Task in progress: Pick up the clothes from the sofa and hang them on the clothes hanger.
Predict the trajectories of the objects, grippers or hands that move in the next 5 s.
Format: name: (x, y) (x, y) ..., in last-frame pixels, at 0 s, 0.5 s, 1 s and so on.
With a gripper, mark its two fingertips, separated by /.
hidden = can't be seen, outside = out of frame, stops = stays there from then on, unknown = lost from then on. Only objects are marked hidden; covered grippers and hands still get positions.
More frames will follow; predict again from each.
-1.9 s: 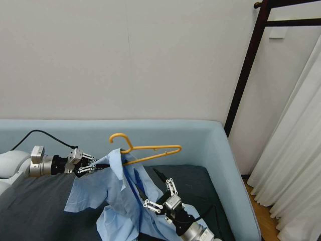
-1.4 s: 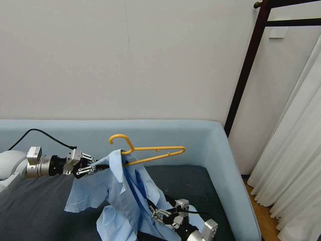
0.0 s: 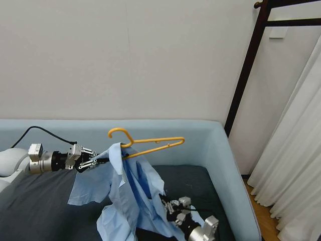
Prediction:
light blue shirt: (130, 196) (134, 187) (138, 179) (143, 176) (149, 184) (155, 192) (154, 189) (151, 182) (150, 187) (153, 194) (158, 191)
orange clothes hanger: (138, 146) (139, 144) (140, 143) (144, 145) (150, 152) (157, 159) (157, 155) (151, 141) (149, 149) (155, 161) (159, 156)
robot's left gripper: (111, 157)/(111, 158) (111, 151)/(111, 152) (111, 151)/(111, 152) (114, 154)/(114, 155) (128, 152)/(128, 153) (134, 169)/(134, 170) (135, 161)/(135, 162) (127, 137)/(127, 138) (121, 150)/(121, 151) (130, 160)/(130, 160) (137, 159)/(136, 160)
robot's right gripper: (162, 193)/(162, 193) (177, 154)/(177, 154) (196, 133)/(196, 133) (197, 117)/(197, 117) (167, 154)/(167, 154) (153, 183)/(153, 183) (151, 207)/(151, 208) (160, 193)/(156, 208) (198, 144)/(185, 164) (191, 169)/(185, 187) (191, 172)/(188, 179)

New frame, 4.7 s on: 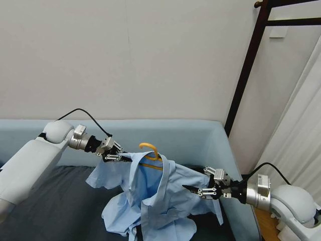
light blue shirt: (155, 195) (159, 188) (163, 181) (169, 160) (192, 150) (218, 143) (239, 129) (259, 116) (255, 107) (255, 103) (253, 106)
orange clothes hanger: (158, 162) (160, 152) (162, 141) (168, 113) (188, 94) (216, 83) (245, 68) (274, 54) (274, 45) (279, 42) (277, 45)
robot's left gripper: (134, 159)/(134, 160) (136, 159)/(136, 160) (135, 141)/(134, 148) (118, 111)/(124, 128) (119, 127)/(126, 146) (114, 132)/(122, 152) (114, 130)/(122, 150) (117, 125)/(125, 144) (113, 126)/(121, 145) stops
robot's right gripper: (190, 171)/(185, 185) (191, 175)/(190, 177) (197, 160)/(196, 161) (205, 122)/(205, 123) (223, 106)/(221, 106) (237, 106)/(236, 106) (282, 77)/(279, 77) (300, 63)/(297, 63) (282, 47)/(280, 48) (293, 41)/(290, 41) (285, 49)/(283, 49)

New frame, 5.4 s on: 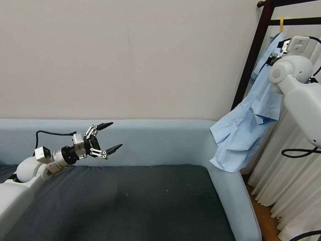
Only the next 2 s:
light blue shirt: (253, 108) (247, 113) (246, 112) stops
orange clothes hanger: (275, 50) (267, 50) stops
robot's left gripper: (112, 125)/(120, 145) (110, 127)/(118, 146) (107, 120)/(121, 133) (93, 164)/(114, 163) (98, 187)/(119, 186)
robot's right gripper: (280, 58)/(278, 57) (277, 52)/(265, 52) (240, 68)/(220, 70) (250, 138)/(224, 140) (239, 189)/(215, 186)

